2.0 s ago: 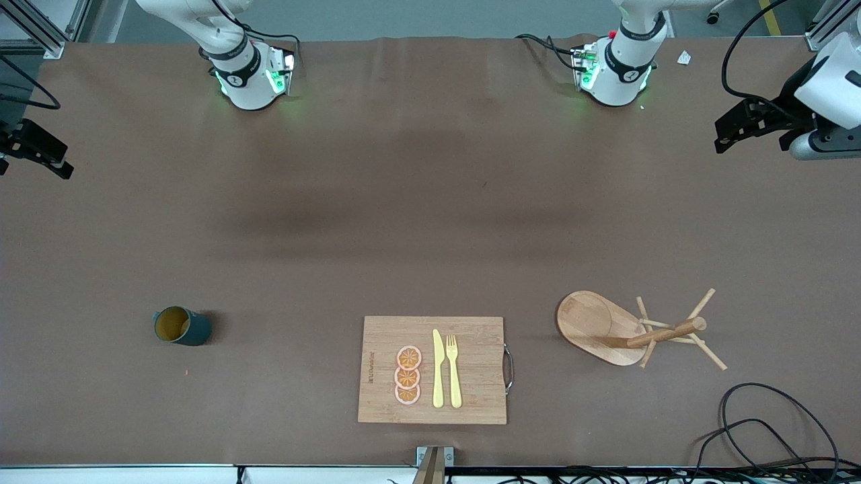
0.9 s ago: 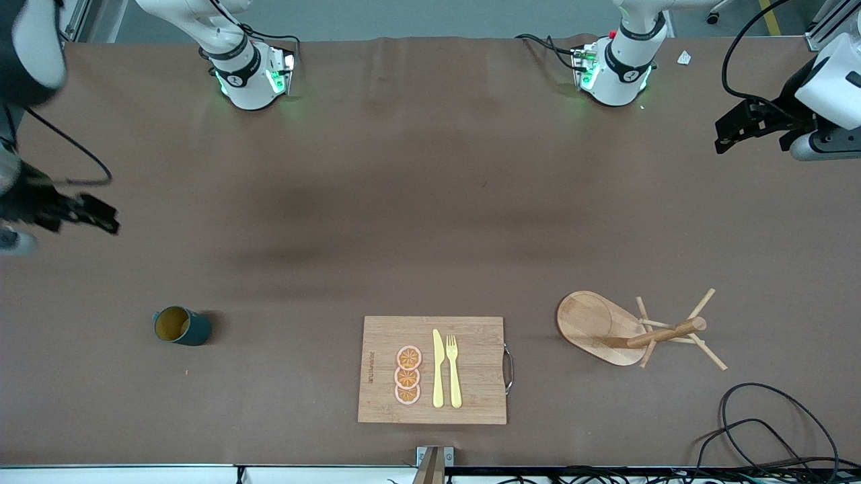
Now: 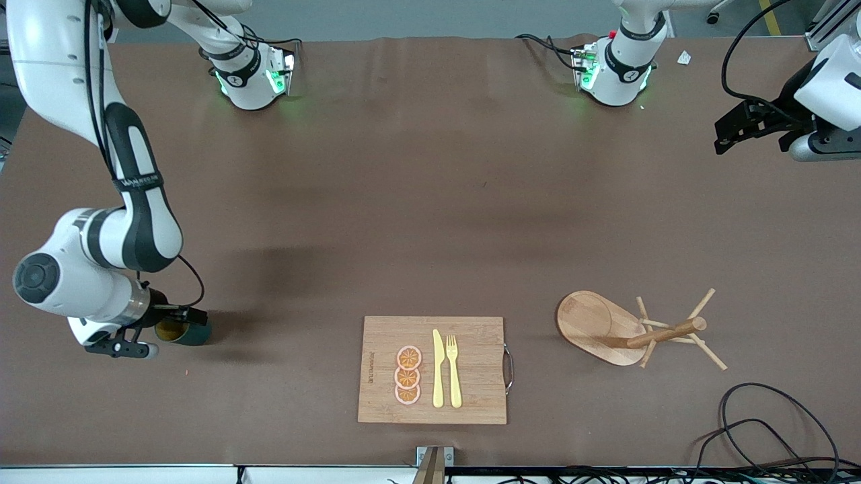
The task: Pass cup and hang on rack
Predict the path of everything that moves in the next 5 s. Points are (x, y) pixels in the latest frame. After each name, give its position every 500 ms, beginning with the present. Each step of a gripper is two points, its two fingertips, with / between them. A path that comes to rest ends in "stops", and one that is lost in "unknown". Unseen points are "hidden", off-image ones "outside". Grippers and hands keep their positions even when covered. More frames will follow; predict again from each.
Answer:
dark teal cup: (182, 327) (182, 327) (223, 319) (291, 308) (359, 296) (444, 269) (473, 261) stops
robot's left gripper: (720, 149)/(780, 146) (720, 149)/(779, 146) (719, 149)/(779, 146) (719, 149)/(779, 146) (716, 149)/(776, 146) (716, 149)/(776, 146) (716, 149)/(776, 146) (713, 153)/(772, 151) (683, 158)/(741, 154) (589, 166)/(639, 146) (487, 181)/(527, 153)
robot's right gripper: (165, 317)/(201, 321) (175, 324)/(199, 324) (186, 325)/(188, 325) (239, 318)/(241, 318) (372, 284)/(375, 284) (467, 266)/(469, 266) (475, 257)/(485, 260) (453, 260)/(490, 271) (312, 314)/(352, 329) (158, 318)/(199, 334) (49, 288)/(95, 300)

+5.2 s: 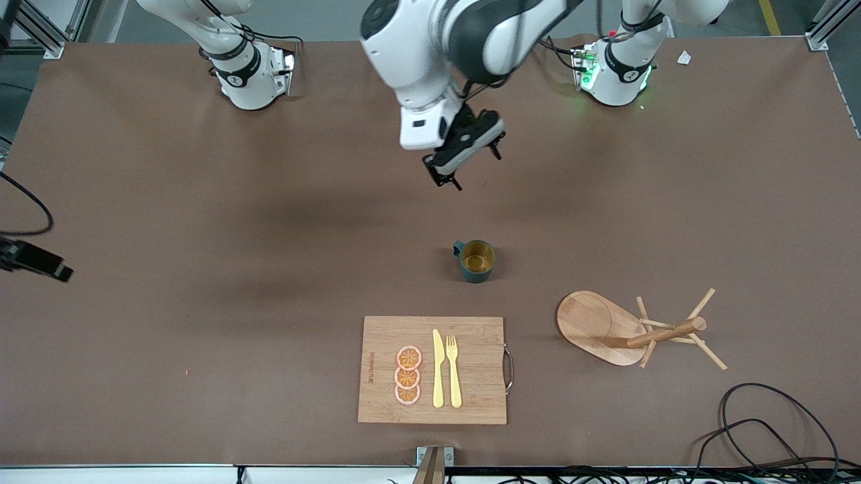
dark teal cup: (475, 261) (475, 261) (475, 261) (475, 261) (475, 261) (475, 261) (475, 261) (475, 261) (483, 267) (498, 279) (543, 294)
robot's left gripper: (460, 187)/(496, 159) (440, 224)/(468, 198) (442, 243)/(466, 217) (445, 255)/(467, 231) (450, 255)/(466, 238) (451, 255)/(465, 240) (453, 255)/(465, 242) (458, 253)/(465, 245) (463, 255)/(468, 249) (477, 270)/(481, 261) (529, 283)/(530, 273)
robot's right gripper: (14, 263)/(64, 273) outside/(39, 219) outside/(51, 198) outside/(54, 197) stops

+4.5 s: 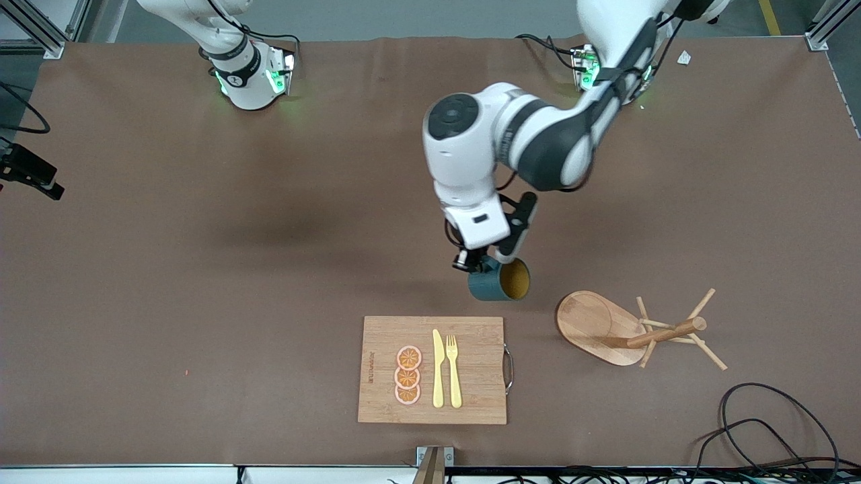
dark teal cup: (498, 280) (543, 294) (588, 308) (619, 312) (628, 313) (624, 311) (636, 317) (643, 322) stops
robot's left gripper: (478, 270)/(482, 261) (530, 284)/(531, 273) (594, 305)/(592, 293) (634, 310)/(631, 297) (648, 312)/(646, 300) (644, 308)/(642, 296) (653, 314)/(651, 302) (670, 321)/(668, 310) (672, 322)/(669, 311) (671, 330)/(666, 305) (695, 332)/(685, 283)

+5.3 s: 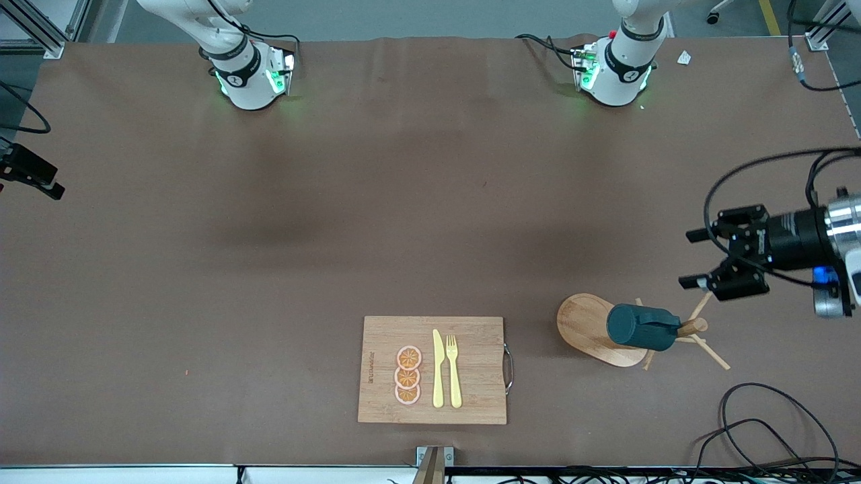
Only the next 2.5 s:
robot's left gripper: (683, 282)/(689, 239) (677, 222)/(724, 204) (695, 200)/(754, 190) (710, 149)/(772, 143) (700, 138)/(760, 133) (713, 140)/(773, 134)

